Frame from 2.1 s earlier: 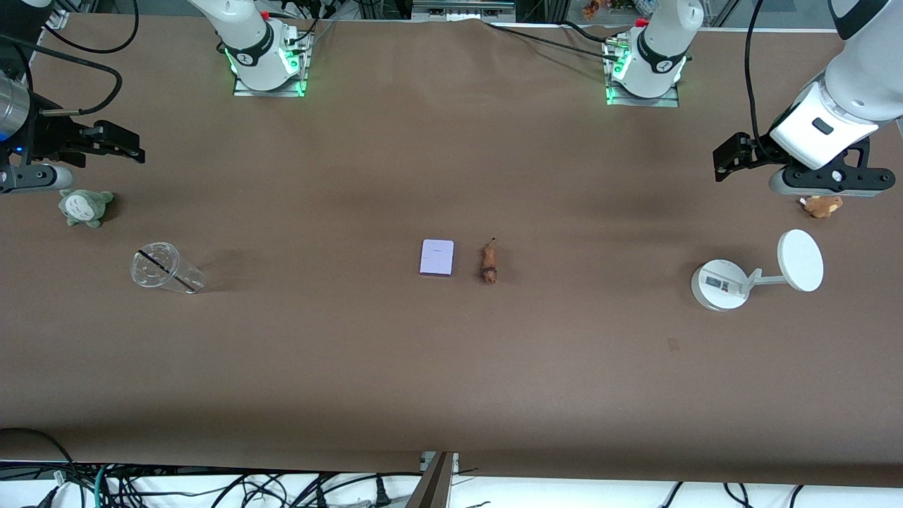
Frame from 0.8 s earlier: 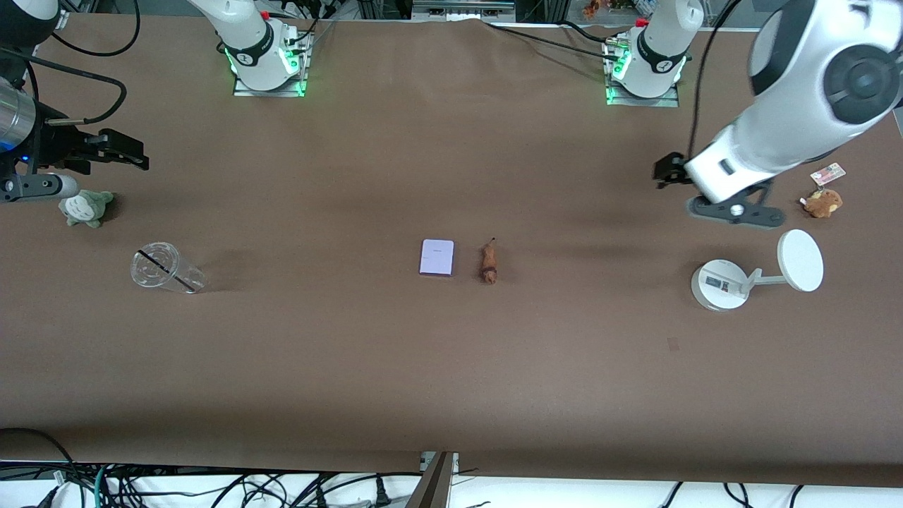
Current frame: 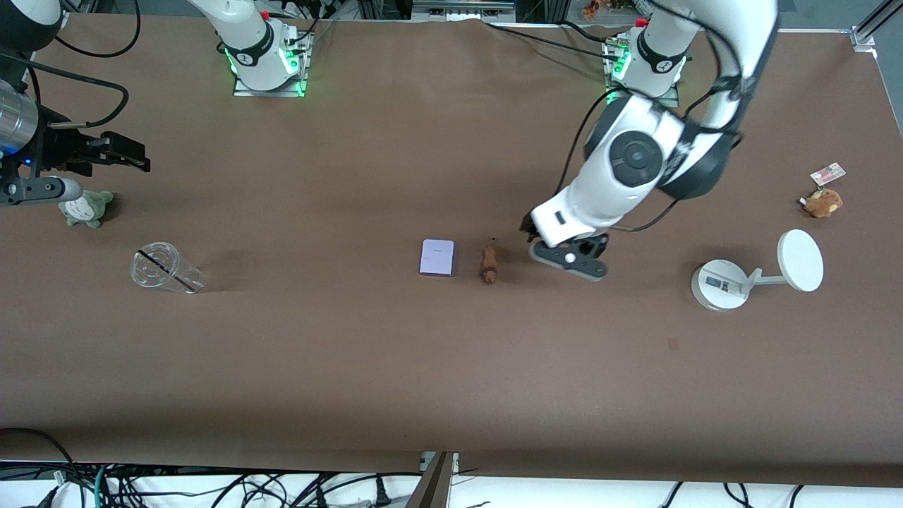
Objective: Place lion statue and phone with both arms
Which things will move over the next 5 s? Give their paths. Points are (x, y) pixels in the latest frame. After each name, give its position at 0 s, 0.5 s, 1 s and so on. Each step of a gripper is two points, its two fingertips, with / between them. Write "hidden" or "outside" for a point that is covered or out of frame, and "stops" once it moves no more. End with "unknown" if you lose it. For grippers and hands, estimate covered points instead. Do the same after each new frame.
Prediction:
brown lion statue: (488, 262) (488, 262) (488, 262) (488, 262) (493, 263) (502, 265) hidden hidden hidden (666, 281) (667, 279)
robot's left gripper: (533, 236)/(574, 251) (480, 258)/(516, 275) (475, 255)/(508, 272) (479, 260)/(502, 272) (480, 264)/(494, 270) (525, 255)/(540, 261) (607, 241)/(623, 246) (660, 279)/(676, 283) (662, 288)/(677, 292) (662, 288)/(676, 291) (652, 283)/(683, 290)
robot's right gripper: (93, 171)/(146, 167) (94, 172)/(147, 168) (91, 173)/(143, 168) (92, 174)/(144, 169) (92, 174)/(144, 169) (104, 176)/(156, 169) (189, 192)/(241, 190) (277, 224)/(324, 227) (355, 252)/(396, 256) (396, 261)/(434, 263) (411, 264)/(448, 266)

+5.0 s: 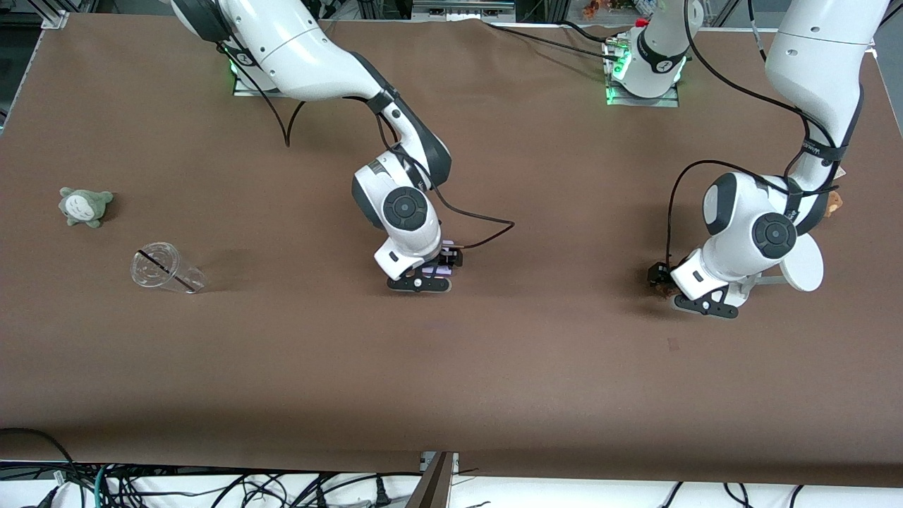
lavender folded phone: (437, 257) (437, 257) (437, 257) (432, 261) (394, 265) (331, 266) (267, 267) (233, 274) (238, 284) stops
robot's left gripper: (653, 283)/(682, 289) (670, 267)/(711, 277) (710, 226)/(760, 237) (744, 226)/(802, 233) (752, 212)/(811, 218) (753, 199)/(813, 202) (746, 194)/(805, 198) stops
robot's right gripper: (411, 264)/(448, 266) (416, 266)/(452, 268) (418, 266)/(452, 267) (420, 269)/(451, 270) (373, 267)/(408, 269) (254, 264)/(296, 262) (200, 276)/(240, 271) (221, 287)/(255, 282) (224, 297)/(257, 291) stops

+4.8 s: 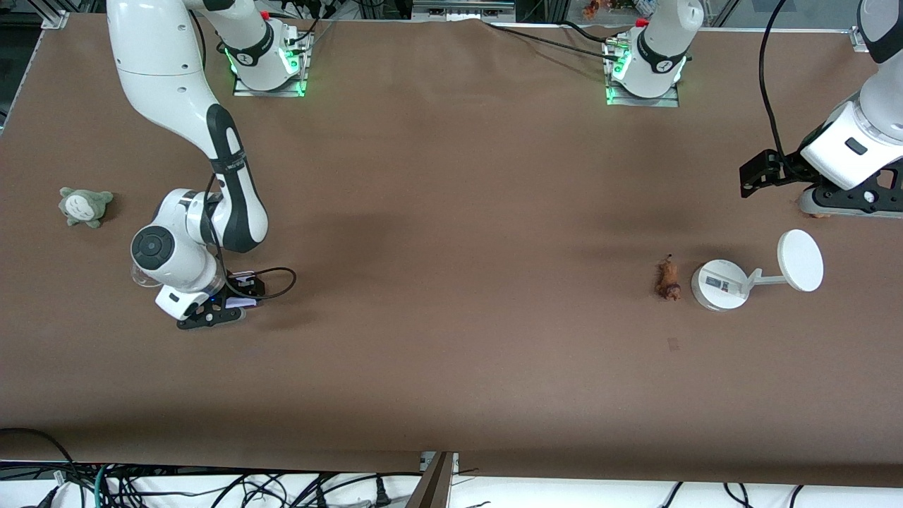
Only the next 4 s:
robot's right gripper: (223, 302)/(256, 296) (224, 304)/(262, 296) (219, 285)/(258, 276) (183, 252)/(227, 242) (129, 200)/(182, 192) (124, 196)/(179, 189) (123, 196)/(178, 189) (102, 196)/(157, 190) (94, 172)/(146, 166)

